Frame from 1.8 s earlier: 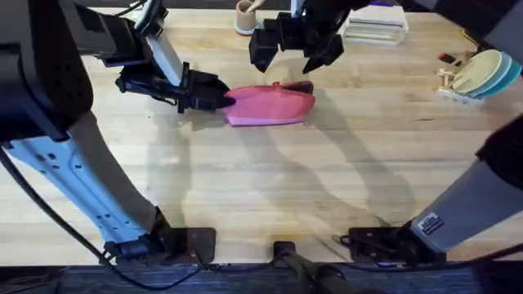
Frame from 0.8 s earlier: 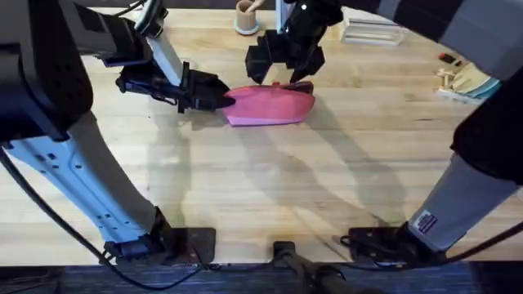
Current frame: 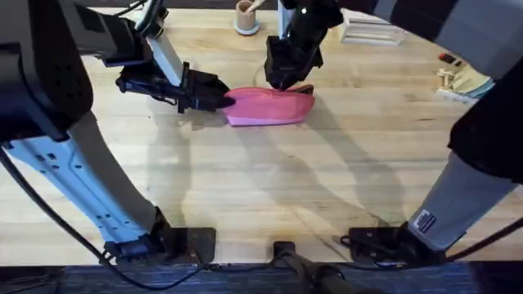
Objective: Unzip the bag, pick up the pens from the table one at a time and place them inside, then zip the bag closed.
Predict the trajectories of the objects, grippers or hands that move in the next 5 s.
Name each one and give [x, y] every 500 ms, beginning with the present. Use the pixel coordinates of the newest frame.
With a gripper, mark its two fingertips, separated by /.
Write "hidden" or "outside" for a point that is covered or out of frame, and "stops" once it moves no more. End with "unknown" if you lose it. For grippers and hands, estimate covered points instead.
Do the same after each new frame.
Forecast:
robot's right gripper: [278, 85]/[278, 85] [279, 83]/[279, 83] [304, 71]/[304, 71] [320, 65]/[320, 65] [318, 45]/[327, 46] [288, 39]/[330, 40] [284, 41]/[326, 42] [282, 44]/[325, 46] [268, 61]/[308, 67] [264, 73]/[302, 78] [270, 79]/[297, 82]

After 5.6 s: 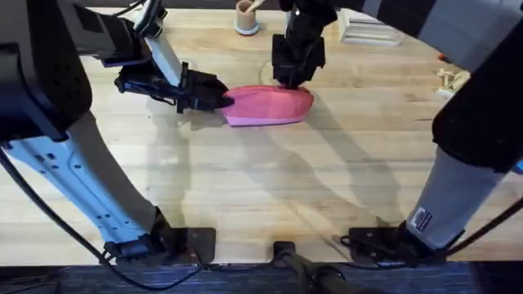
robot's right gripper: [288, 83]/[288, 83] [290, 74]/[290, 74] [300, 68]/[300, 68] [321, 56]/[321, 56] [323, 45]/[323, 46] [273, 52]/[316, 55] [255, 50]/[298, 52] [258, 56]/[301, 56] [259, 58]/[302, 58] [258, 75]/[298, 74] [258, 82]/[295, 80]

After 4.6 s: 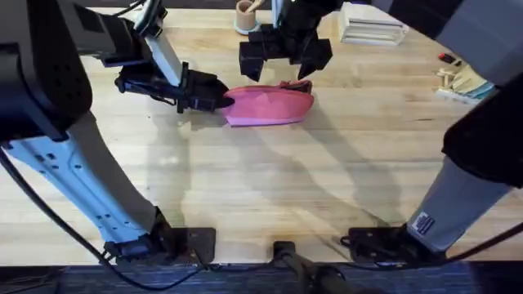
robot's right gripper: [258, 75]/[297, 74] [258, 82]/[295, 79] [265, 83]/[291, 82] [274, 85]/[286, 84] [281, 85]/[281, 85] [285, 83]/[286, 83] [323, 57]/[323, 57] [295, 60]/[325, 59] [278, 56]/[317, 55] [264, 52]/[304, 48] [261, 54]/[301, 49]

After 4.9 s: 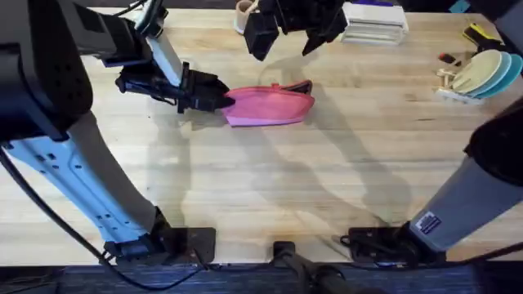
robot's right gripper: [261, 54]/[301, 49] [261, 55]/[301, 54] [257, 74]/[294, 74] [259, 87]/[282, 87] [274, 91]/[274, 91] [279, 88]/[279, 88] [311, 72]/[311, 72] [326, 68]/[326, 68] [327, 86]/[327, 86] [328, 75]/[348, 78] [336, 43]/[375, 33]

